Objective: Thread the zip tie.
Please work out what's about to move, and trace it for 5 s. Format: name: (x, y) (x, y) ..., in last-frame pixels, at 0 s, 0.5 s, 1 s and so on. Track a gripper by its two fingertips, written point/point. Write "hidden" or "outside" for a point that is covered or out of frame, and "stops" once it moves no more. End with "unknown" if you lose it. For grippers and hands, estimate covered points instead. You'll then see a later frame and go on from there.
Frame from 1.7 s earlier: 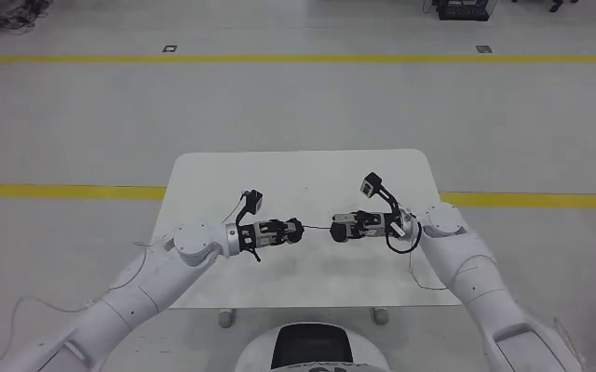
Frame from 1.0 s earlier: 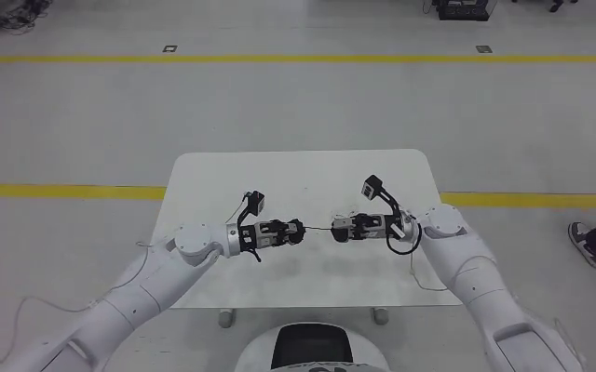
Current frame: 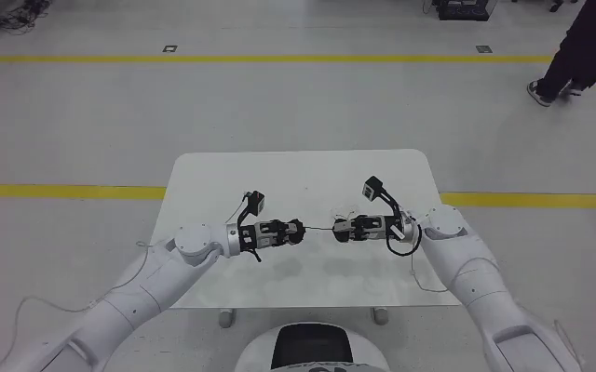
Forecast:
black zip tie: (316, 228) (316, 228) (315, 228) (314, 227) (312, 230) (307, 236) stops
robot's left gripper: (303, 229)/(304, 229) (303, 229)/(304, 229) (303, 229)/(304, 229) (303, 232)/(305, 226) (293, 242)/(302, 216) (302, 248)/(304, 218) (300, 239)/(304, 214) (305, 238)/(307, 213) stops
robot's right gripper: (333, 229)/(332, 231) (331, 229)/(331, 230) (331, 229)/(331, 229) (331, 228)/(331, 228) (330, 228)/(330, 228) (323, 237)/(323, 237) stops

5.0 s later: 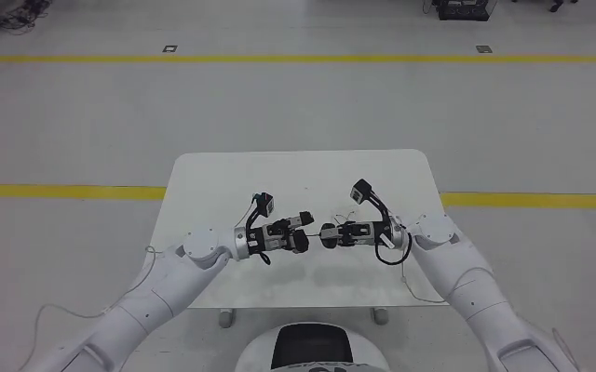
robot's left gripper: (306, 242)/(309, 217) (306, 242)/(309, 216) (307, 242)/(310, 217) (310, 240)/(313, 220) (313, 237)/(315, 223) (314, 236)/(315, 225) (315, 235)/(316, 229) (315, 234)/(316, 232) stops

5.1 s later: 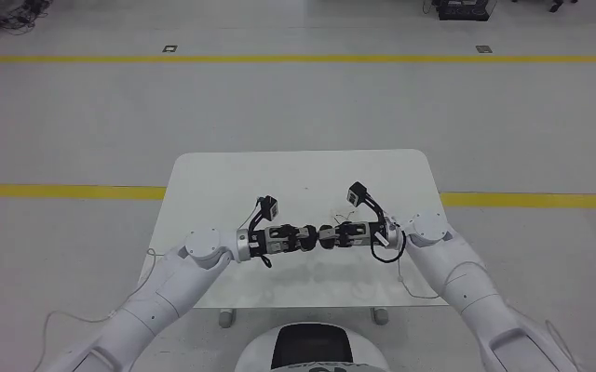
black zip tie: (300, 236) (300, 236) (301, 236) (300, 236) (294, 231) (274, 222) (270, 222) stops
robot's left gripper: (316, 236)/(317, 232) (316, 236)/(317, 234) (317, 236)/(317, 236) (316, 234)/(316, 233) (309, 225)/(310, 225) (285, 216)/(285, 216) stops
robot's right gripper: (317, 237)/(317, 237) (317, 237)/(317, 237) (318, 237)/(318, 237) (331, 222)/(328, 239) (333, 220)/(330, 240) (333, 220)/(330, 240) (333, 220)/(330, 240) (333, 220)/(330, 240) (336, 215)/(340, 234) (325, 212)/(350, 220) (320, 211)/(349, 218)

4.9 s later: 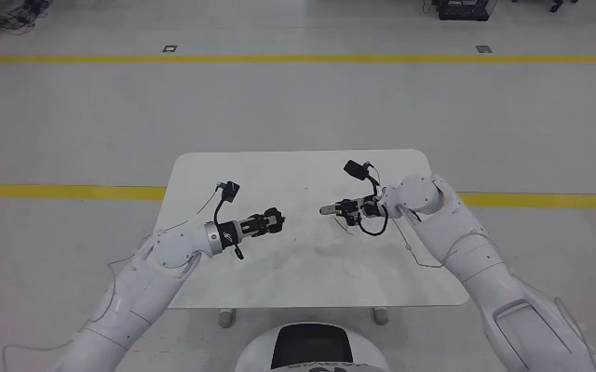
robot's right gripper: (320, 211)/(349, 218) (326, 211)/(362, 210) (326, 217)/(364, 205) (327, 221)/(363, 205) (329, 229)/(363, 207) (329, 232)/(361, 207) (331, 228)/(362, 203) (343, 223)/(350, 217) (344, 221)/(344, 221) (344, 226)/(344, 226) (342, 231)/(342, 230)

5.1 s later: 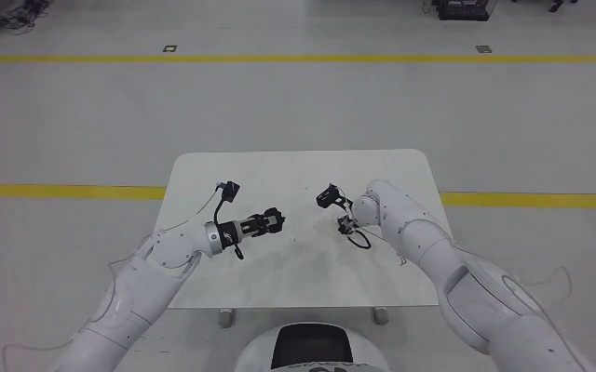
black zip tie: (343, 228) (343, 228) (343, 228) (343, 228) (343, 228) (343, 228) (342, 228) (341, 228) (338, 220) (333, 207) (329, 194)
robot's right gripper: (342, 229)/(342, 229) (335, 234)/(347, 222) (338, 230)/(342, 226) (337, 231)/(339, 229) (337, 231)/(339, 229) (336, 230)/(339, 228) (334, 231)/(339, 226) (338, 230)/(338, 229) (338, 218)/(338, 217) (332, 207)/(332, 207) (332, 203)/(332, 203)

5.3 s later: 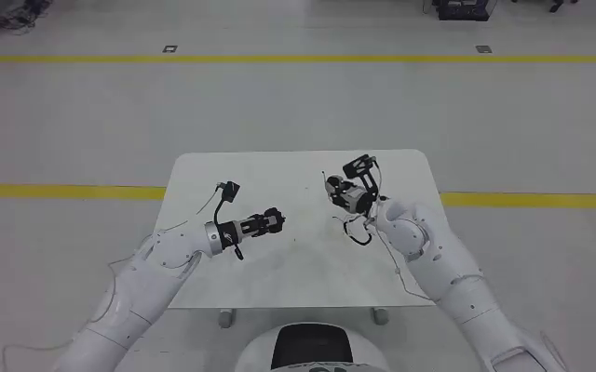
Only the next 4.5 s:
black zip tie: (327, 187) (319, 183) (313, 183) (307, 189) (306, 189) (304, 190) (302, 189) (300, 188) stops
robot's left gripper: (282, 217)/(282, 217) (282, 217)/(282, 217) (287, 218)/(287, 218) (289, 215)/(289, 215) (287, 205)/(287, 205) stops
robot's right gripper: (325, 184)/(326, 184) (320, 184)/(320, 184) (316, 179)/(317, 179) (308, 186)/(308, 186) (309, 186)/(309, 186) (305, 187)/(305, 187) (305, 186)/(305, 186) (300, 185)/(300, 185) stops

